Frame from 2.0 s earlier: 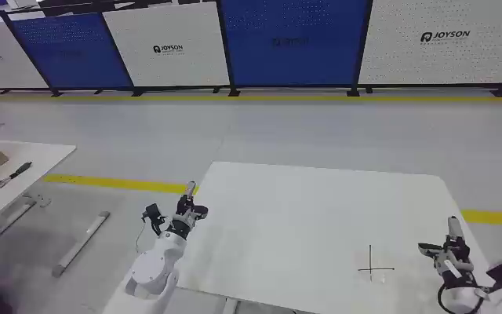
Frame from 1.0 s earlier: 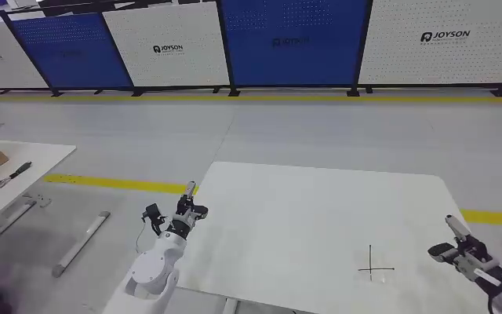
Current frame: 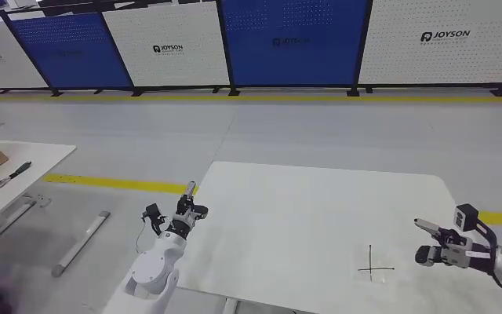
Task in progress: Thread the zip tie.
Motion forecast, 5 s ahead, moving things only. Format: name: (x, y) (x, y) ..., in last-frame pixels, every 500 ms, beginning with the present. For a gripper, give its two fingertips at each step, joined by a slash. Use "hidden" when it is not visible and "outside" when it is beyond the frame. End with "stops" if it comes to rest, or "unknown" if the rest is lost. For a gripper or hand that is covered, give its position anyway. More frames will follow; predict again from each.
black zip tie: (376, 269) (376, 269) (376, 269) (376, 269) (376, 269) (376, 269) (376, 269) (376, 268) (378, 264) (383, 255) (368, 250)
robot's right gripper: (416, 220)/(415, 255) (419, 235)/(416, 266) (403, 246)/(407, 275) (392, 246)/(399, 274) (390, 245)/(398, 274) (387, 258)/(392, 274) (387, 263)/(391, 273) (386, 264)/(389, 272) (389, 267)/(389, 268) (402, 253)/(402, 253) (385, 251)/(385, 251)

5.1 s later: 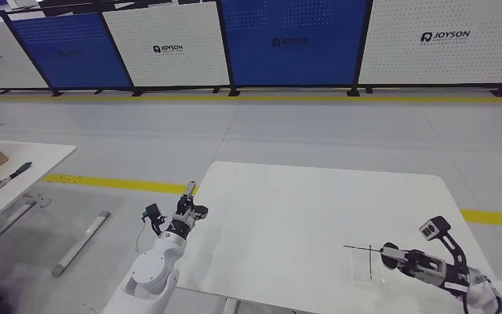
black zip tie: (364, 249) (364, 249) (364, 249) (364, 249) (364, 249) (357, 243) (344, 234) (338, 229) (333, 221) stops
robot's left gripper: (201, 206)/(192, 180) (201, 206)/(192, 180) (221, 214)/(218, 189) (229, 220)/(227, 194) (254, 237)/(258, 211) (265, 239)/(266, 212) (291, 241)/(294, 216) (295, 244)/(296, 218) (313, 253)/(313, 227) (320, 256)/(319, 229) (333, 245)/(332, 218)
robot's right gripper: (380, 251)/(380, 251) (380, 251)/(380, 251) (380, 251)/(380, 251) (380, 251)/(380, 251) (380, 251)/(380, 251) (377, 243)/(377, 243) (353, 237)/(353, 237) (351, 232)/(351, 232) (343, 224)/(343, 224) stops

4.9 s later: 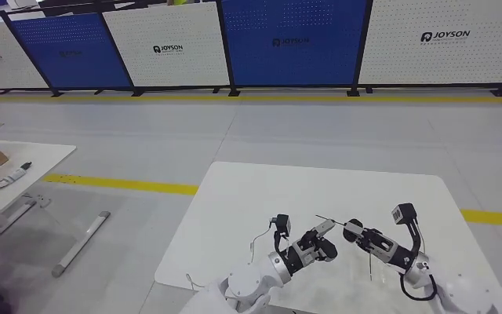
black zip tie: (333, 221) (331, 227) (330, 228) (330, 228) (330, 228) (329, 227) (307, 218) (303, 216) (299, 205) (305, 214) (312, 223)
robot's left gripper: (333, 245)/(332, 218) (321, 236)/(321, 211) (325, 237)/(328, 214) (331, 226)/(331, 216) (332, 225)/(332, 223) (333, 224)/(333, 224) (310, 214)/(310, 214) (304, 211)/(304, 210) (300, 199)/(300, 199) (306, 203)/(306, 202) (314, 213)/(314, 213)
robot's right gripper: (343, 224)/(343, 224) (342, 232)/(342, 232) (342, 232)/(342, 232) (342, 232)/(342, 232) (342, 232)/(342, 232) (342, 231)/(342, 232) (368, 225)/(357, 239) stops

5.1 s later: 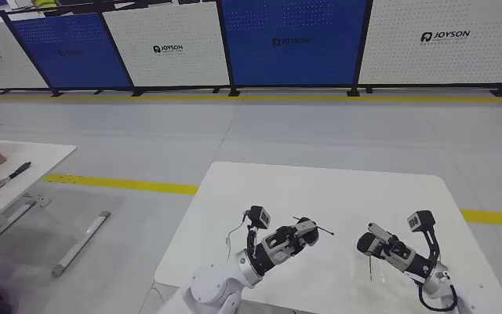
black zip tie: (313, 225) (309, 221) (305, 216) (305, 217) (318, 237) (317, 240) (310, 231) stops
robot's left gripper: (315, 220)/(315, 220) (312, 235)/(312, 235) (306, 205)/(306, 205) (305, 207)/(305, 207) (321, 235)/(321, 235) (318, 234)/(318, 233) (312, 226)/(312, 226) stops
robot's right gripper: (370, 225)/(358, 240) (370, 225)/(358, 240) (370, 225)/(358, 240) (370, 225)/(358, 240) (370, 225)/(358, 240) (370, 225)/(358, 240) (368, 226)/(358, 240) (362, 246)/(378, 249) (361, 246)/(378, 248) (362, 264)/(385, 258) (361, 266)/(385, 259)

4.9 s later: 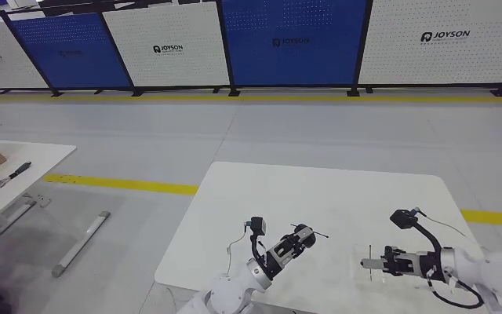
black zip tie: (370, 263) (370, 263) (370, 263) (370, 263) (370, 263) (370, 263) (368, 261) (367, 259) (377, 251) (385, 241) (386, 233)
robot's right gripper: (362, 264)/(384, 258) (353, 253)/(386, 255) (347, 250)/(381, 254) (344, 250)/(382, 255) (350, 250)/(383, 256) (361, 256)/(380, 259) (359, 256)/(374, 259) (365, 256)/(365, 256) (373, 252)/(373, 252) (382, 242)/(383, 242) (385, 233)/(386, 233)

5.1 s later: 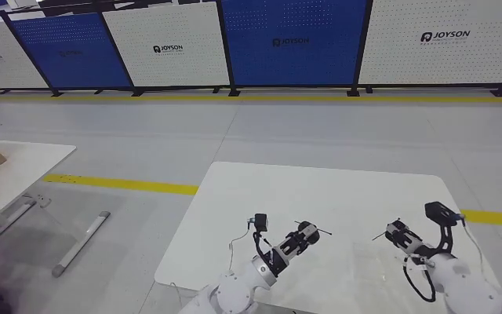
black zip tie: (313, 228) (316, 225) (315, 219) (318, 221) (320, 219) (319, 215) stops
black zip tie: (387, 231) (384, 230) (384, 223) (378, 222) (377, 219) (381, 216) (377, 218) (371, 221) (366, 220) (362, 219) (357, 216)
robot's left gripper: (316, 224)/(316, 224) (319, 221)/(319, 220) (320, 217)/(320, 217) (319, 215)/(320, 215) (324, 216)/(325, 216) (323, 211)/(324, 211) stops
robot's right gripper: (387, 226)/(387, 226) (384, 225)/(384, 225) (380, 219)/(381, 219) (382, 214)/(382, 214) (378, 215)/(378, 216) (380, 213)/(380, 213) (383, 210)/(383, 211) (371, 216)/(372, 217) (368, 215)/(368, 215) (364, 214)/(364, 214) (360, 211)/(360, 211)

